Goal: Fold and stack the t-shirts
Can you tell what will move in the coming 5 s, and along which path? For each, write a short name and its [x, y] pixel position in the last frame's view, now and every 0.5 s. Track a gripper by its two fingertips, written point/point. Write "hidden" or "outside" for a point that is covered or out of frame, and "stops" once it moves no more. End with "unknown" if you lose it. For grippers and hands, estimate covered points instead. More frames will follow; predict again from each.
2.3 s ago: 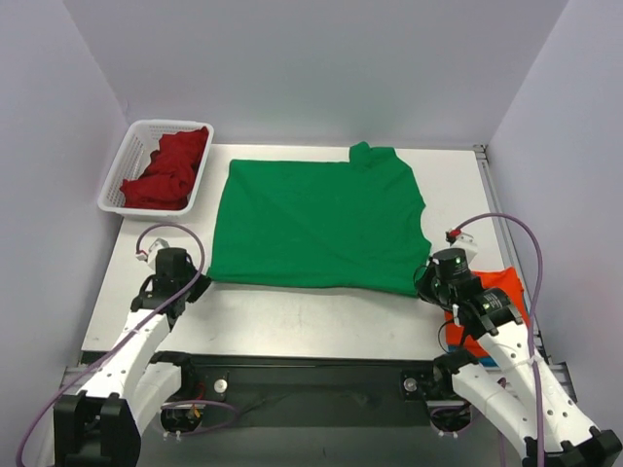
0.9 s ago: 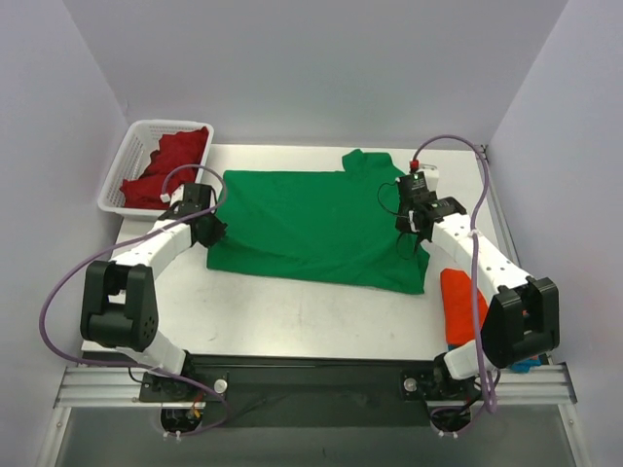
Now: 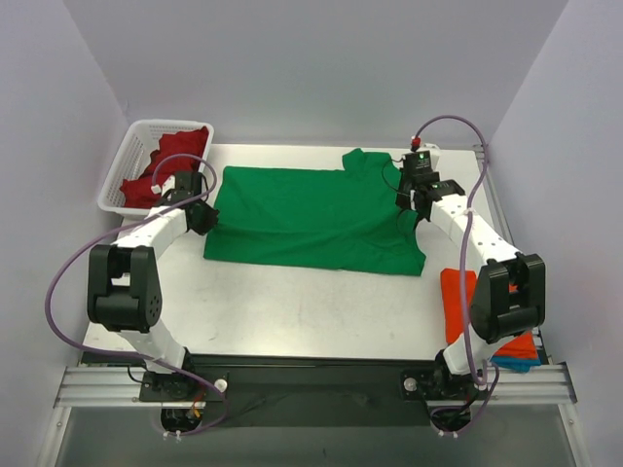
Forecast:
green t-shirt: [317, 216] [317, 215] [317, 215] [316, 214] [316, 214] [316, 214] [316, 214] [318, 218] [317, 239] [313, 261] [313, 261]
robot's left gripper: [214, 224]/[214, 224] [213, 226]/[213, 226] [213, 226]/[213, 226] [210, 224]/[212, 222] [205, 232]/[215, 219] [207, 268]/[217, 256] [206, 263]/[216, 251] [208, 256]/[208, 256] [196, 276]/[196, 276] [180, 303]/[195, 282] [256, 244]/[277, 236]
robot's right gripper: [405, 200]/[405, 200] [403, 197]/[403, 197] [398, 190]/[398, 190] [391, 192]/[395, 192] [389, 214]/[410, 221] [405, 267]/[421, 277] [406, 259]/[419, 269] [414, 261]/[414, 262] [424, 285]/[425, 285] [417, 297]/[433, 313] [399, 259]/[415, 268]

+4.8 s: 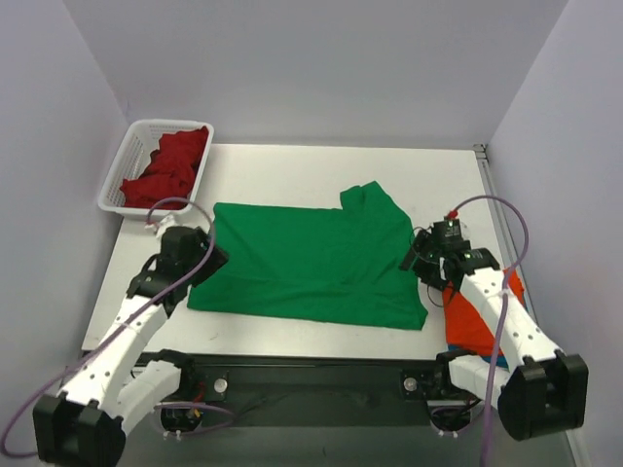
robot's left gripper: [208, 268]/[226, 253] [308, 243]/[330, 239] [342, 259]/[362, 256] [354, 263]/[368, 261] [365, 263]/[374, 262] [371, 278]/[380, 279] [369, 282]/[378, 284] [331, 249]/[349, 248] [352, 261]/[367, 260] [366, 264]/[372, 264] [371, 275]/[376, 276]
robot's right gripper: [403, 267]/[421, 278] [394, 252]/[408, 259] [390, 249]/[399, 255] [392, 253]/[393, 254] [394, 261]/[395, 261] [395, 264]/[396, 265] [396, 261]/[399, 263] [386, 263]/[392, 266] stops

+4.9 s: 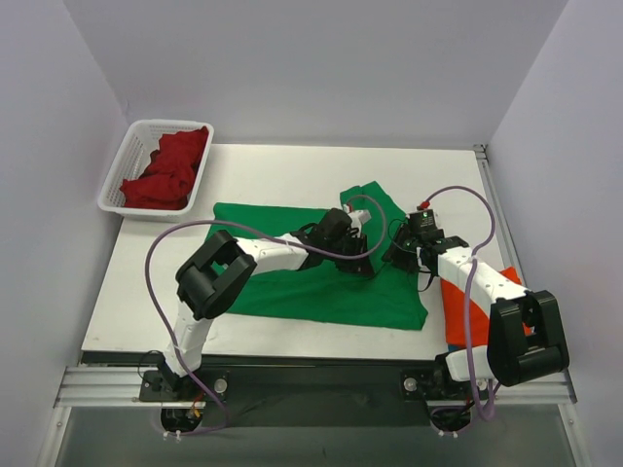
robot's left gripper: [370, 272]/[374, 273] [374, 284]/[378, 285] [350, 261]/[359, 261] [350, 262]/[364, 262] [364, 268]/[368, 268] [371, 287]/[375, 288] [369, 290]/[375, 294] [370, 290]/[376, 294] [370, 290]/[376, 294] [363, 273]/[375, 278] [365, 263]/[378, 268]
robot's right gripper: [384, 258]/[391, 262] [383, 260]/[390, 264] [382, 260]/[389, 264] [383, 258]/[390, 262] [385, 259]/[390, 262] [386, 263]/[393, 267] [392, 270]/[401, 275] [404, 279]/[415, 286] [406, 284]/[408, 285] [407, 296]/[407, 296] [402, 308]/[402, 308]

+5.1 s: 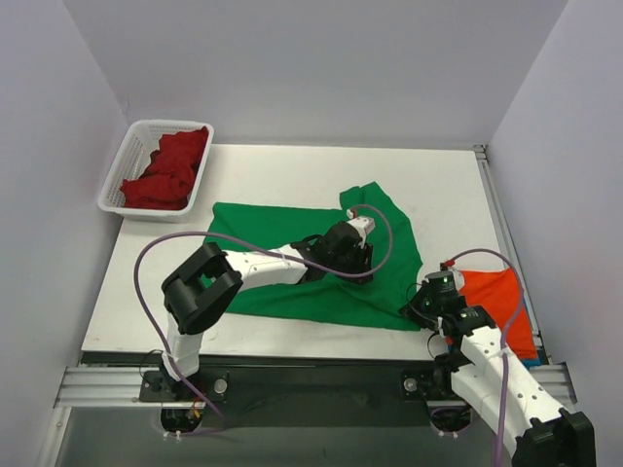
robot's left gripper: [361, 273]/[373, 277] [357, 278]/[371, 286] [360, 278]/[371, 287] [363, 282]/[369, 287] [365, 281]/[366, 281] [352, 253]/[353, 253] [346, 246]/[347, 246] [335, 244]/[346, 245] [265, 186]/[277, 180] [225, 196]/[236, 191] [221, 204]/[231, 199]
robot's right gripper: [401, 311]/[401, 311] [401, 313]/[401, 313] [401, 312]/[401, 312] [401, 312]/[401, 312] [404, 303]/[404, 303] [403, 270]/[403, 270] [394, 246]/[394, 246] [385, 234]/[391, 236] [376, 199]/[390, 204] [378, 194]/[390, 200] [379, 192]/[391, 198]

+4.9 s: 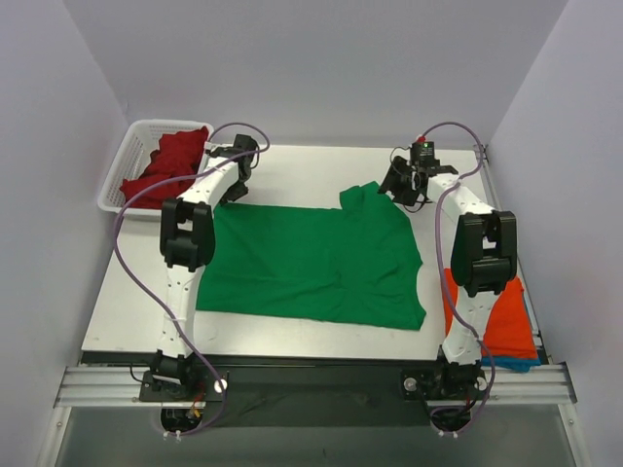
robot's left gripper: [220, 204]/[231, 199] [227, 204]/[231, 202] [232, 201]/[232, 201] [238, 199]/[238, 199] [239, 199]/[239, 199] [239, 199]/[239, 199] [237, 193]/[237, 193] [237, 185]/[237, 185] [232, 192]/[232, 192] [223, 214]/[223, 214] [219, 232]/[219, 232]
robot's right gripper: [380, 191]/[391, 198] [383, 192]/[395, 199] [384, 184]/[396, 192] [385, 189]/[393, 196] [386, 194]/[389, 196] [392, 196]/[392, 196] [403, 183]/[403, 183] [407, 188]/[407, 188] [414, 208]/[414, 208] [417, 239]/[417, 239] [415, 253]/[415, 253]

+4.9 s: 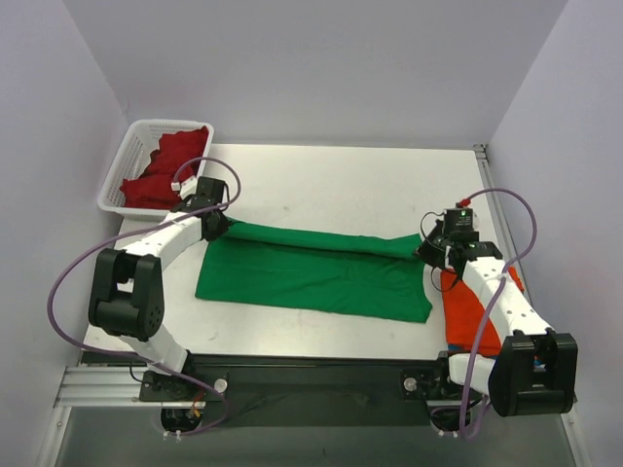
robot's left gripper: [219, 231]/[219, 231] [218, 241]/[218, 241] [211, 245]/[221, 237] [271, 230]/[284, 225] [343, 237]/[356, 237] [362, 242]/[371, 242] [367, 243]/[368, 243] [362, 246]/[363, 246] [351, 263]/[352, 264] [350, 273]/[351, 273] [347, 278]/[348, 278]
robot's right gripper: [415, 252]/[415, 252] [415, 266]/[415, 266] [410, 265]/[420, 273] [409, 245]/[419, 251] [408, 257]/[418, 264] [407, 257]/[416, 264] [411, 260]/[413, 262] [411, 263]/[411, 263] [404, 274]/[404, 274] [404, 291]/[404, 291] [404, 298]/[408, 301]

